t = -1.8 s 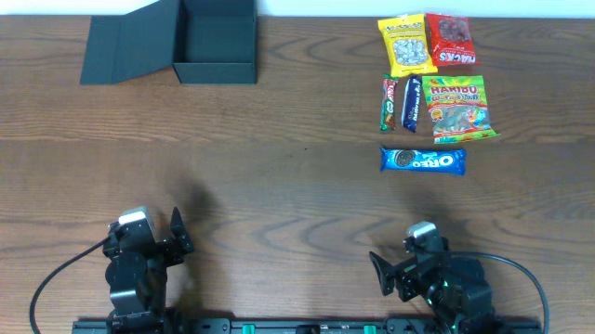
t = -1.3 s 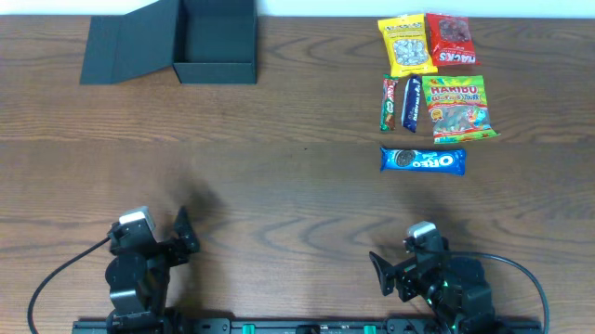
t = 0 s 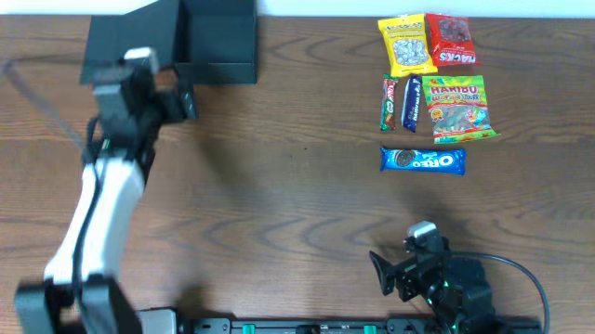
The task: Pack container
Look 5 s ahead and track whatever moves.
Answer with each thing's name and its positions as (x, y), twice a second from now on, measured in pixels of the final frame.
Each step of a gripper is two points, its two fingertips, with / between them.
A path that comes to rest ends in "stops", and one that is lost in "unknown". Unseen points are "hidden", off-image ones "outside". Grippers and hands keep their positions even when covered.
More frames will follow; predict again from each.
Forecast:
dark box with hinged lid: (175, 45) (175, 45) (178, 73) (180, 82) (182, 91) (185, 98) (189, 101) (244, 109) (277, 113) stops
left gripper: (186, 76)/(125, 72) (238, 58)/(186, 56) (240, 91)/(197, 83) (254, 98)/(216, 89) (268, 105)/(234, 94) (278, 113)/(250, 101) (273, 122)/(253, 113) (307, 158)/(295, 147) (322, 180)/(304, 156) (289, 131)/(253, 127) (272, 127)/(231, 141)

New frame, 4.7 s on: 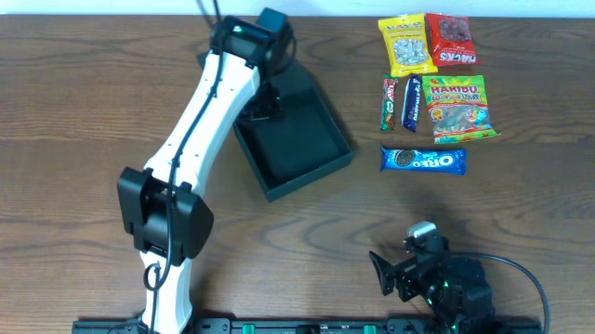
dark box with hinged lid: (277, 113) (277, 113) (283, 112) (288, 111) (293, 110) stops
left gripper: (275, 111)/(232, 115) (268, 139)/(234, 153) (264, 138)/(238, 146) (260, 136)/(242, 138) (257, 135)/(244, 133) (255, 135)/(243, 135) (270, 120)/(224, 122) (250, 122)/(190, 121) (247, 126)/(188, 124) (247, 126)/(188, 124) (254, 109)/(193, 104)
right gripper: (370, 252)/(420, 232) (370, 252)/(420, 232) (370, 252)/(420, 232) (370, 252)/(420, 232) (370, 252)/(420, 232) (370, 252)/(420, 232) (370, 252)/(420, 232) (370, 251)/(420, 231) (370, 242)/(414, 221) (372, 225)/(393, 198) (403, 127)/(446, 125)

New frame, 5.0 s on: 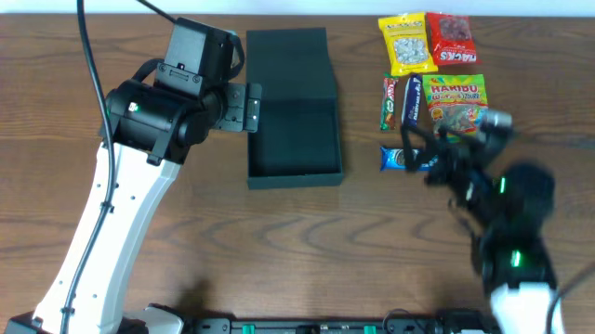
green Haribo bag: (458, 109) (458, 106) (458, 104) (466, 87) (483, 51) (341, 93) (281, 122) (282, 139) (283, 145) stops
left gripper: (254, 109)/(193, 104) (258, 101)/(198, 92) (262, 92)/(202, 81) (254, 81)/(193, 72) (226, 70)/(165, 65) (198, 59)/(137, 66) (187, 56)/(126, 68) stops
right gripper: (403, 127)/(446, 125) (421, 120)/(454, 119) (439, 112)/(462, 113) (457, 94)/(474, 96) (476, 59)/(491, 61) (337, 99)/(350, 97) (274, 127)/(288, 126) (268, 127)/(302, 127) (306, 132)/(338, 125) (371, 152)/(378, 131) (408, 164)/(403, 138)

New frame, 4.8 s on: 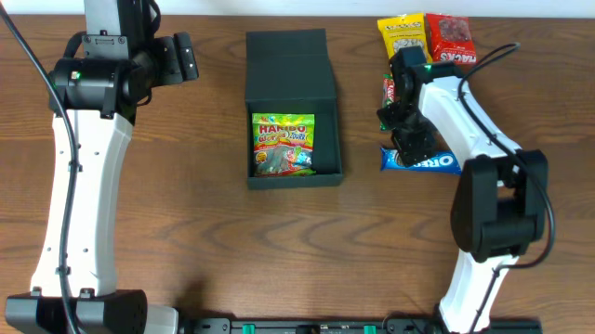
blue Oreo pack: (423, 161) (421, 158) (427, 152) (410, 132) (344, 104) (332, 121) (320, 139) stops
right gripper: (409, 163)/(402, 135) (406, 164)/(405, 141) (409, 164)/(404, 145) (397, 145)/(401, 134) (336, 115)/(358, 114) (322, 119)/(352, 117) (309, 123)/(347, 120) (368, 77)/(414, 78) (389, 44)/(436, 48) (385, 53)/(430, 53) (400, 45)/(416, 46)

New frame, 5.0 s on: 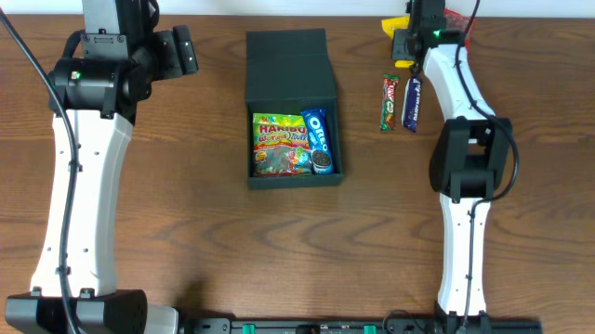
yellow candy bag: (410, 40) (423, 4) (375, 72) (385, 114) (342, 123) (300, 131) (274, 137) stops
right gripper: (400, 45)/(416, 46) (411, 11)/(428, 11) (365, 70)/(382, 70) (372, 112)/(390, 110) (333, 119)/(350, 117) (294, 126)/(311, 124) (291, 120)/(313, 118) (343, 91)/(376, 93) (395, 63)/(439, 68) (426, 41)/(471, 52) (443, 23)/(482, 42)

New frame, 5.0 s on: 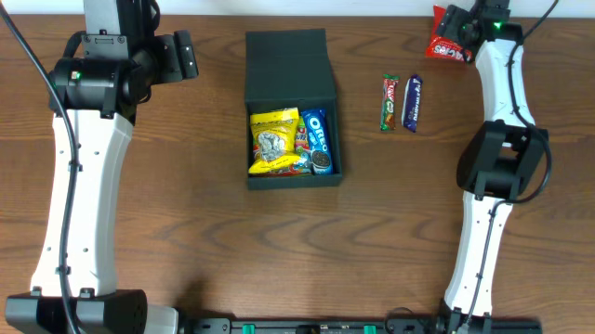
red Hacks candy bag: (451, 35) (451, 35) (452, 27) (458, 13) (475, 7) (499, 34) (375, 72) (282, 124) (274, 138) (273, 136) (268, 134)
right gripper: (443, 23)/(482, 42) (436, 37)/(473, 52) (446, 32)/(464, 38) (456, 18)/(473, 23) (475, 18)/(491, 20) (495, 65)/(512, 63) (384, 95)/(400, 93) (289, 129)/(304, 128) (277, 143)/(292, 142) (273, 144)/(288, 142) (271, 139)/(285, 135)

